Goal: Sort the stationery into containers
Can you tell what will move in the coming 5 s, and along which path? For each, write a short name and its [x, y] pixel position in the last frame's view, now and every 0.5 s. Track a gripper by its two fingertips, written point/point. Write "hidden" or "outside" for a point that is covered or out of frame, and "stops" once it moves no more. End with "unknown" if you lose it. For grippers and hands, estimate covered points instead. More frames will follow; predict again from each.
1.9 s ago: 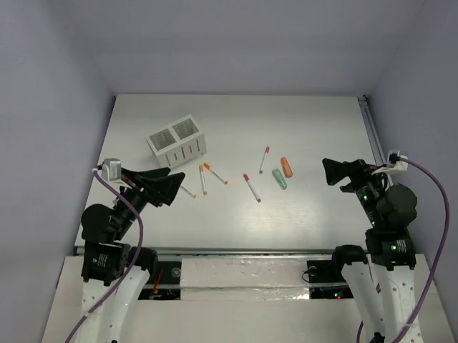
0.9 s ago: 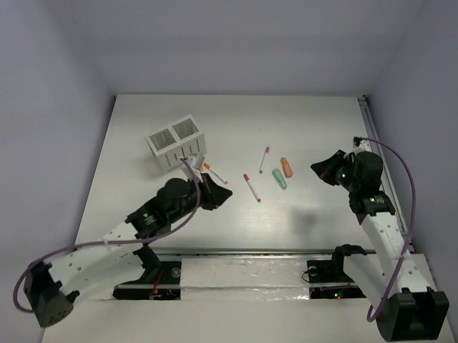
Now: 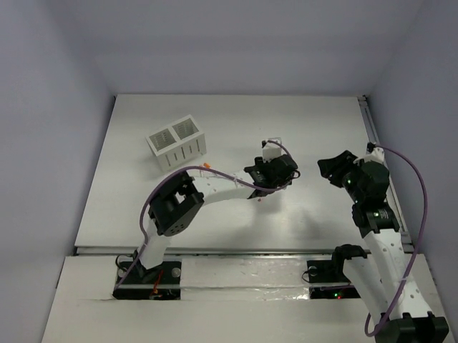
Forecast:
robot's left gripper: [270, 176]/[283, 175] [273, 175]/[283, 175] [271, 176]/[277, 176] [270, 174]/[278, 174] [273, 174]/[277, 174] [210, 118]/[214, 117] [152, 137]/[155, 134] [153, 138]/[160, 132] [223, 129]/[223, 129] [278, 174]/[292, 176] [282, 165]/[294, 166]
robot's right gripper: [319, 159]/[328, 164] [315, 167]/[324, 171] [309, 172]/[317, 176] [309, 171]/[316, 175] [307, 172]/[315, 176] [307, 174]/[314, 178] [306, 175]/[314, 179] [306, 175]/[314, 179] [318, 174]/[318, 174] [328, 171]/[339, 178] [329, 171]/[339, 177]

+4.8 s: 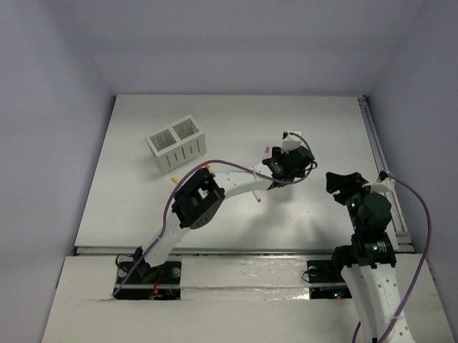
robot's left gripper: [282, 166]/[295, 168] [283, 166]/[293, 167] [283, 166]/[286, 166] [265, 135]/[269, 135] [160, 124]/[164, 121] [160, 138]/[163, 136] [155, 140]/[167, 134] [150, 127]/[150, 127] [132, 155]/[133, 154] stops
robot's right gripper: [329, 171]/[339, 178] [328, 172]/[338, 178] [328, 172]/[337, 178] [322, 173]/[331, 178] [312, 178]/[313, 178] [308, 177]/[309, 178] [302, 178]/[304, 178] [248, 192]/[248, 192] [184, 177]/[191, 173] [179, 182]/[188, 175] [182, 185]/[183, 184]

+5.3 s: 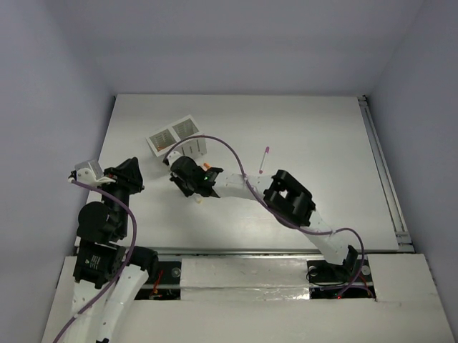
yellow-capped marker: [189, 191] [180, 145] [178, 116] [187, 111] hidden [188, 133] [188, 133] [188, 133] [188, 133] [188, 133] hidden
peach-capped marker: [203, 180] [203, 180] [203, 180] [203, 180] [203, 180] [203, 180] [203, 180] [203, 180] hidden hidden [182, 111]
robot's left gripper: [133, 156]/[135, 155] [134, 156]/[135, 156] [138, 157]/[140, 156] [143, 157]/[145, 156] [145, 156]/[147, 156] stops
robot's right gripper: [185, 185]/[185, 184] [170, 140]/[171, 140] [181, 99]/[182, 99] [188, 101]/[188, 101] [184, 110]/[189, 108] [201, 127]/[201, 127] [201, 173]/[209, 169] [199, 179]/[207, 175] [196, 177]/[198, 176] [203, 173]/[205, 172] [182, 106]/[184, 105]

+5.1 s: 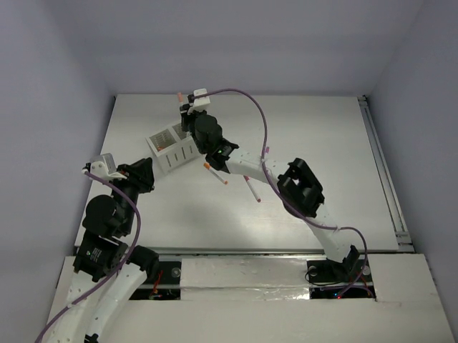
peach-capped marker: [182, 111] [183, 111] hidden [183, 139] stops
orange-capped marker: [215, 174] [215, 174] [215, 174] [215, 174] [215, 174] [215, 174] [215, 170] [211, 158] [186, 119] [182, 114] [182, 128]
robot's right gripper: [183, 105]/[185, 105] [183, 106]/[185, 106] [180, 116]/[192, 114] [206, 128]/[206, 128] [211, 175]/[221, 169] [211, 176]/[220, 170] [214, 171]/[214, 170] [211, 152]/[211, 152] [184, 113]/[185, 113] [182, 108]/[183, 108] [181, 116]/[189, 114]

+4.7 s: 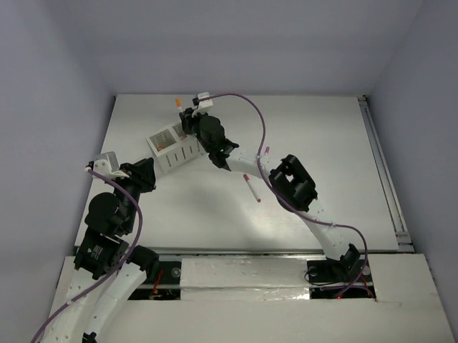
orange-capped marker: [182, 116] [182, 139] stops
pink-capped marker: [252, 188] [252, 188] [252, 188] [252, 188] [236, 167] [209, 130] [188, 109] [182, 112] [186, 131] stops
robot's right gripper: [181, 111]/[185, 110] [195, 123]/[196, 122] [241, 157]/[250, 156] [248, 184]/[257, 181] [249, 181]/[250, 180] [207, 115]/[208, 115] [189, 102]/[190, 102] [183, 104]/[184, 104] [181, 107]/[190, 105] [235, 120]/[235, 120] [269, 145]/[281, 148]

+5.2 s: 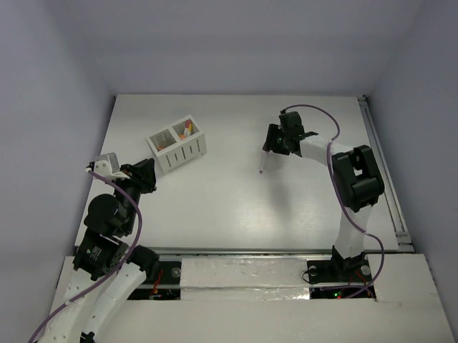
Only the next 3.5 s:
purple-capped marker: [264, 160] [264, 160] [265, 161] [255, 153] [220, 124] [190, 108] [183, 115] hidden
robot's right gripper: [265, 147]/[276, 149] [264, 150]/[272, 151] [266, 150]/[270, 150] [259, 154]/[261, 154] [225, 101]/[226, 102] [186, 95]/[187, 94] [180, 101]/[182, 100] [183, 118]/[199, 111]

